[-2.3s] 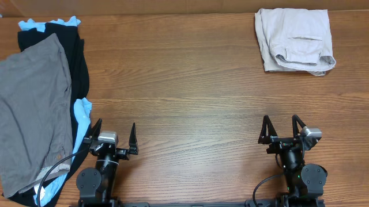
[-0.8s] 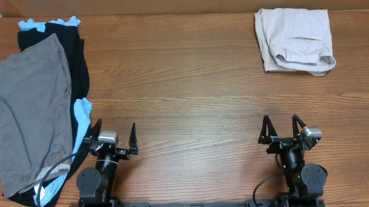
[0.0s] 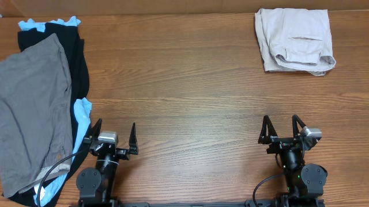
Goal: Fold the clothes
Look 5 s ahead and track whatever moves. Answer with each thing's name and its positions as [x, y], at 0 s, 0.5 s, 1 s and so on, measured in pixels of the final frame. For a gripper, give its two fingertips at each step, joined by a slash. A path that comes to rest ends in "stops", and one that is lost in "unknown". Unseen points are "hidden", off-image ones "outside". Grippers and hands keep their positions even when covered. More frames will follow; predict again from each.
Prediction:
robot's left gripper: [102, 120]/[133, 123] [102, 120]/[133, 123] [102, 120]/[133, 123] [102, 120]/[133, 123] [102, 120]/[133, 123] [101, 118]/[132, 122] [92, 117]/[126, 119] [84, 91]/[120, 92] [80, 61]/[116, 62] [78, 76]/[110, 74] [39, 85]/[65, 76]
robot's right gripper: [266, 116]/[293, 116] [266, 116]/[293, 116] [266, 116]/[293, 116] [266, 116]/[293, 115] [267, 115]/[295, 113] [266, 115]/[294, 113] [270, 114]/[301, 110] [272, 108]/[305, 102] [262, 90]/[291, 87] [249, 85]/[273, 85] [248, 84]/[272, 84]

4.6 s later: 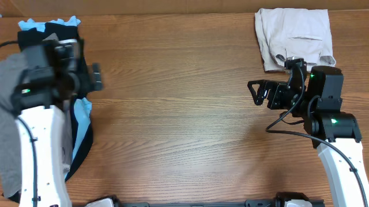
grey shorts: [33, 114] [33, 114] [33, 114] [33, 114] [33, 113] [86, 90] [118, 84] [124, 83] stops
robot's left gripper: [63, 81]/[95, 74] [41, 85]/[65, 78] [54, 91]/[69, 86] [65, 92]/[65, 92] [69, 81]/[70, 81] [133, 63]/[134, 63] [164, 52]/[189, 59] [100, 65]/[128, 62] [82, 80]/[105, 75] [81, 89]/[104, 83] [86, 86]/[100, 83]
robot's right gripper: [249, 84]/[273, 84] [249, 85]/[272, 85] [251, 87]/[270, 88] [251, 87]/[270, 88] [252, 88]/[270, 88] [252, 89]/[270, 90] stops

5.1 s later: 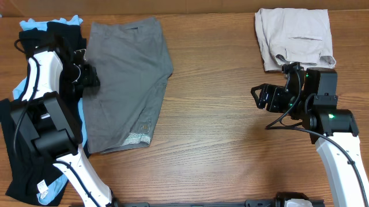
grey shorts: [124, 83] [124, 83] [126, 85] [149, 83] [167, 83] [175, 87] [177, 87] [177, 87] [178, 86] [181, 82] [184, 80]
robot's left gripper: [85, 87]/[100, 84] [87, 89]/[98, 87] [99, 92]/[99, 92] [165, 66]/[165, 66] [237, 63]/[249, 68] [203, 53]/[228, 59] [169, 49]/[191, 54] [175, 65]/[190, 69] [191, 60]/[191, 60] [219, 11]/[232, 16] [202, 29]/[227, 35]
robot's right gripper: [252, 91]/[271, 93] [252, 91]/[271, 93] [252, 90]/[271, 91] [253, 91]/[270, 92] [261, 92]/[280, 98] [266, 92]/[286, 98] [248, 93]/[268, 97] [248, 93]/[268, 96] [248, 92]/[268, 96] [248, 92]/[268, 96] [250, 95]/[270, 99]

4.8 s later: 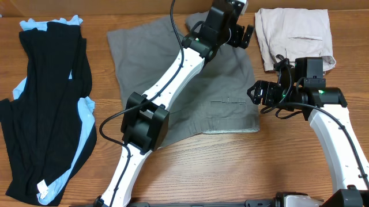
grey shorts: [184, 80] [184, 80] [184, 80] [184, 80] [184, 80] [184, 80] [184, 80] [186, 73] [188, 65] [187, 66] [192, 95]
robot's left gripper: [225, 19]/[249, 28] [152, 38]/[181, 42] [140, 77]/[167, 80] [133, 122]/[158, 121] [135, 151]/[156, 146] [140, 143]/[155, 139] [142, 136]/[149, 134] [144, 132]/[144, 132] [130, 81]/[131, 81] [71, 41]/[72, 41] [48, 95]/[48, 95]
robot's right gripper: [248, 92]/[268, 96] [254, 102]/[275, 108] [252, 106]/[274, 113] [252, 103]/[274, 110] [249, 105]/[269, 111] [246, 114]/[262, 120] [244, 120]/[258, 125] [251, 124]/[251, 124] [264, 93]/[264, 93] [319, 59]/[319, 59] [337, 94]/[337, 94]

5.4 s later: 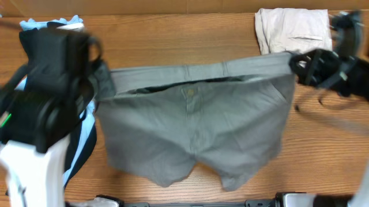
grey shorts: [195, 117] [196, 111] [198, 104] [198, 101] stops
robot's left gripper: [94, 72]/[94, 72] [129, 48]/[129, 48] [115, 22]/[142, 15] [131, 10]/[161, 17] [162, 27]/[188, 35] [171, 52]/[195, 55] [186, 62]/[202, 65] [191, 62]/[195, 63] [193, 62]/[193, 62] [196, 50]/[196, 50] [191, 32]/[192, 32]
robot's right gripper: [291, 60]/[291, 60] [258, 46]/[258, 46] [232, 25]/[256, 28] [235, 39]/[259, 49] [238, 43]/[263, 55] [243, 45]/[268, 56] stops

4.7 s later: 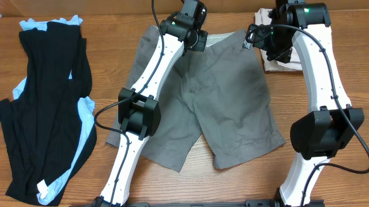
grey shorts: [197, 99] [197, 99] [197, 99] [197, 99] [197, 99] [196, 95] [195, 87] stops
robot's left gripper: [197, 40]/[197, 40] [181, 39]/[195, 42] [182, 49]/[198, 53] [188, 60]/[202, 63] [196, 60]/[197, 60] [198, 47]/[198, 47] [186, 32]/[209, 38] [143, 23]/[170, 26] [123, 5]/[152, 10] [124, 18]/[150, 23] [132, 33]/[155, 38]
robot's right gripper: [244, 46]/[270, 56] [244, 46]/[270, 56] [244, 46]/[270, 56] [244, 46]/[270, 56] [245, 46]/[271, 56] [245, 46]/[271, 56] [245, 44]/[271, 55] [239, 44]/[265, 54] [233, 55]/[266, 63] [242, 68]/[278, 76] [236, 73]/[269, 80]

